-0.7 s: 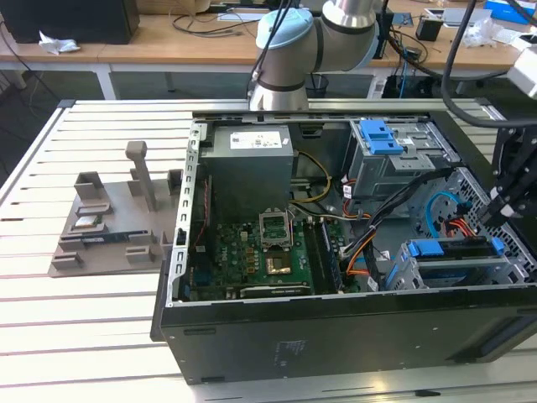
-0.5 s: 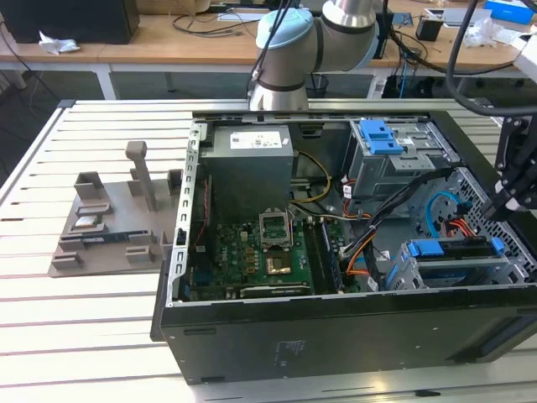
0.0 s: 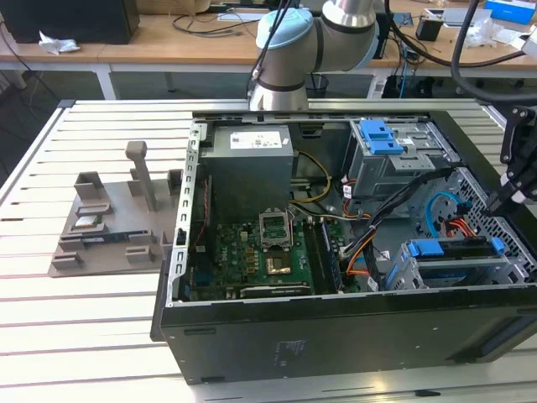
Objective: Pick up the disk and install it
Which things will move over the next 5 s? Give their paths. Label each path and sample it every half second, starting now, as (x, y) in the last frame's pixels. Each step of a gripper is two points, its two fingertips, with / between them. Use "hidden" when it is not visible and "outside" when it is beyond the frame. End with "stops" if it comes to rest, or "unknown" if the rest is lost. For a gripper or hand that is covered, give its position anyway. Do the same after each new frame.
blue SATA cable: (443, 207) (443, 207) (443, 207) (443, 207) (444, 208) (444, 210) (444, 213) (444, 215) (444, 218) (445, 221) (446, 223)
gripper: (492, 210)/(492, 210) (492, 210)/(492, 210) (487, 202)/(497, 218) (462, 199)/(472, 216) (462, 208)/(464, 212) (463, 210)/(465, 214) (463, 218)/(465, 222) (461, 224)/(463, 228) (462, 227)/(465, 231) (466, 235)/(468, 239) (466, 238)/(468, 242)

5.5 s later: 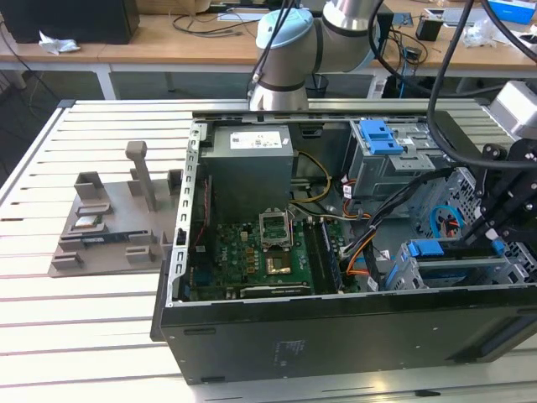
gripper: (466, 239)/(468, 244) (465, 241)/(467, 245) (464, 241)/(466, 245) (462, 240)/(464, 244) (460, 236)/(462, 240) (457, 236)/(459, 240) (456, 237)/(458, 241) (456, 236)/(460, 243) (467, 221)/(470, 228) (479, 208)/(479, 209) (488, 209)/(489, 209)

